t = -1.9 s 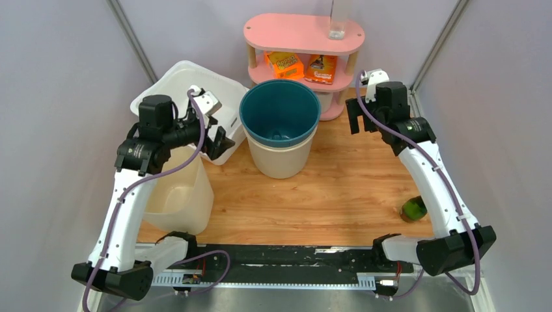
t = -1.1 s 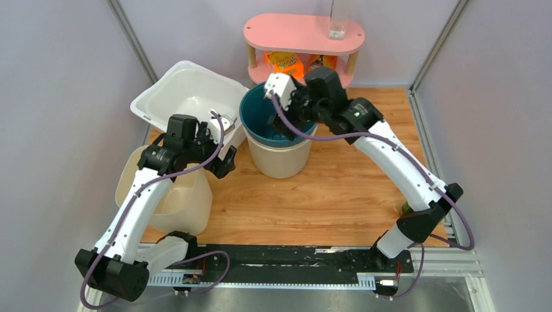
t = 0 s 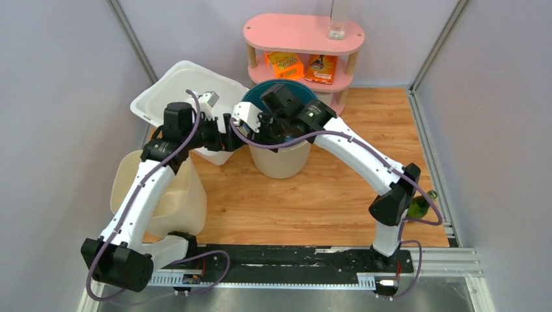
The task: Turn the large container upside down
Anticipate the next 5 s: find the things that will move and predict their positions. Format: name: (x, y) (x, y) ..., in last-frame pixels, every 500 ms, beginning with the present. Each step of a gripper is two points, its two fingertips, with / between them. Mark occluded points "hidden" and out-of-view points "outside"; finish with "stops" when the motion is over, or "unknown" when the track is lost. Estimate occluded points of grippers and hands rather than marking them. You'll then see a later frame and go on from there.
large teal bucket: (279, 123) (279, 122) (277, 116) (280, 116) (282, 116) (277, 121) (284, 105) (295, 94) (296, 98) (294, 103) (295, 103)
round beige bucket: (279, 136) (279, 134) (278, 129) (280, 129) (282, 130) (275, 139) (280, 120) (286, 107) (288, 109) (287, 113) (290, 114)
robot's left gripper: (229, 139)/(248, 140) (240, 142)/(255, 139) (244, 142)/(256, 136) (244, 139)/(255, 131) (240, 134)/(252, 126) (229, 127)/(243, 117) (222, 130)/(239, 123) (241, 137)/(253, 137) (255, 114)/(263, 116) (260, 113)/(267, 109) (269, 113)/(269, 113)
robot's right gripper: (262, 146)/(265, 133) (255, 140)/(258, 128) (261, 135)/(261, 134) (260, 128)/(260, 127) (261, 123)/(261, 122) (258, 119)/(259, 119) (272, 101)/(272, 100) (276, 88)/(277, 88) (272, 91)/(272, 90) (269, 95)/(269, 95) (268, 100)/(268, 100)

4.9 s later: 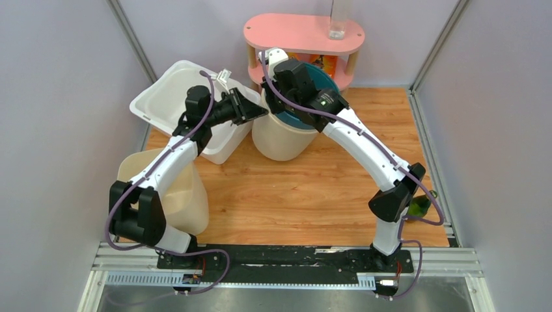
large teal bucket: (296, 104) (293, 94) (289, 102) (296, 98) (299, 96) (300, 95) (299, 77) (297, 47) (304, 38) (310, 41) (321, 53)
robot's left gripper: (267, 112)/(268, 111) (273, 139)/(273, 139) (250, 139)/(263, 135) (257, 119)/(269, 118) (261, 118)/(272, 115) (267, 122)/(282, 122) (266, 129)/(282, 129) (256, 124)/(272, 130) (262, 97)/(272, 109) (261, 89)/(271, 94) (261, 84)/(268, 90)
robot's right gripper: (267, 99)/(268, 99) (255, 99)/(255, 99) (263, 103)/(263, 103) (268, 106)/(269, 106) (268, 108)/(269, 108) (264, 98)/(264, 98) (264, 85)/(264, 84) (283, 49)/(283, 48) (292, 48)/(293, 47) (295, 48)/(296, 48) (312, 65)/(313, 64)

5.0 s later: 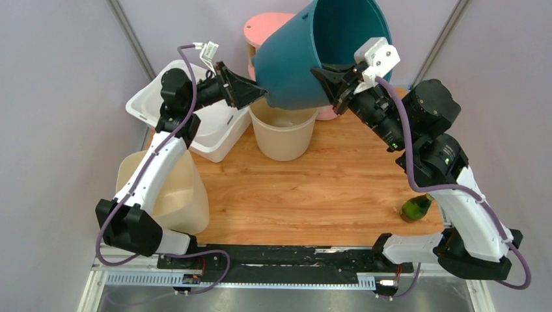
large teal bucket: (322, 53) (328, 102) (340, 87) (360, 82) (347, 131) (342, 158) (338, 172) (335, 184) (340, 185) (343, 185) (347, 183)
round beige bucket: (284, 118) (298, 122) (288, 121) (279, 121) stops
robot's left gripper: (261, 84)/(268, 91) (264, 112)/(267, 127) (257, 125)/(267, 142) (243, 126)/(258, 146) (247, 118)/(260, 141) (249, 125)/(258, 153) (258, 136)/(262, 166) (262, 155)/(263, 184) (269, 169)/(268, 197) (286, 171)/(289, 198) (290, 172)/(292, 186)
robot's right gripper: (313, 66)/(314, 66) (317, 105)/(317, 105) (318, 75)/(319, 75) (359, 97)/(359, 96) (347, 136)/(347, 136) (344, 128)/(344, 128) (346, 137)/(347, 137) (354, 142)/(366, 141) (362, 142)/(363, 141) stops

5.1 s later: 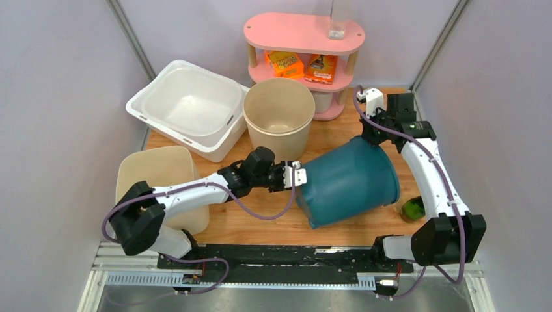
large teal bucket: (348, 182) (353, 184) (367, 197) (369, 200) (369, 199) (367, 198) (360, 199) (362, 195) (366, 184) (363, 166) (356, 137)
robot's left gripper: (292, 174)/(293, 184) (294, 177)/(296, 188) (310, 121)/(313, 130) (285, 145)/(294, 173) (284, 161)/(291, 188) (277, 164)/(288, 188) (268, 172)/(285, 183) (268, 172)/(284, 185) (266, 168)/(282, 181) (277, 172)/(291, 184) (290, 167)/(301, 181)
robot's right gripper: (363, 138)/(363, 137) (357, 135)/(357, 135) (332, 158)/(336, 158) (356, 125)/(374, 122) (395, 150)/(415, 151) (384, 158)/(390, 158) (375, 158)/(388, 158) (377, 156)/(378, 156) (362, 137)/(363, 137) (374, 126)/(375, 126) (377, 151)/(378, 151)

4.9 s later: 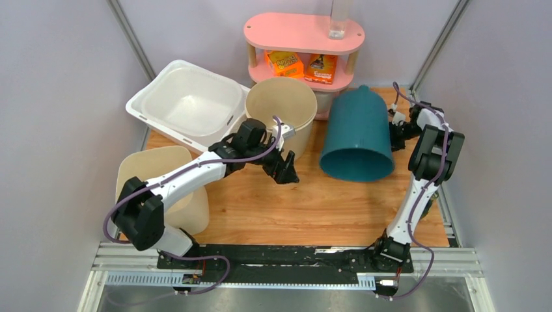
large teal bucket: (357, 136) (346, 141) (341, 143) (340, 144) (336, 153) (331, 170) (330, 170) (330, 170) (328, 177) (318, 187) (333, 184)
robot's left gripper: (287, 167)/(299, 181) (302, 157)/(314, 174) (308, 142)/(314, 170) (333, 145)/(332, 150) (318, 161)/(318, 161) (303, 183)/(303, 183) (311, 190)/(311, 191) (315, 184)/(315, 184) (293, 226)/(293, 226) (295, 214)/(291, 218) (300, 200)/(293, 210)
robot's right gripper: (376, 152)/(377, 152) (382, 145)/(390, 147) (392, 111)/(404, 110) (373, 108)/(383, 109) (372, 106)/(382, 107) (362, 127)/(371, 129) (352, 125)/(359, 124) (359, 119)/(366, 119) (359, 132)/(368, 135) (355, 143)/(364, 145) (363, 135)/(376, 137)

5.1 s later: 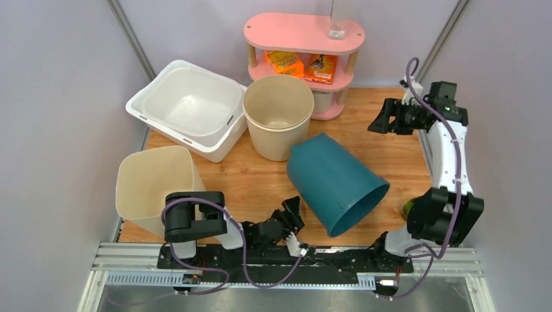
large teal bucket: (336, 184) (339, 183) (341, 180) (343, 173) (349, 150) (352, 153) (351, 153) (352, 151) (361, 144) (366, 143) (397, 140)
robot's left gripper: (299, 197)/(292, 208) (286, 174)/(283, 192) (278, 169)/(281, 191) (276, 167)/(284, 190) (277, 168)/(286, 192) (278, 168)/(286, 191) (271, 165)/(285, 186) (262, 151)/(281, 163) (272, 154)/(289, 166) (274, 159)/(290, 172) (274, 158)/(290, 172)
robot's right gripper: (369, 129)/(384, 130) (382, 140)/(405, 135) (393, 185)/(409, 161) (385, 167)/(401, 146) (391, 129)/(414, 118) (418, 127)/(444, 125) (387, 150)/(397, 152) (394, 143)/(394, 143) (402, 140)/(402, 141) (409, 138)/(411, 140) (421, 161)/(426, 162)

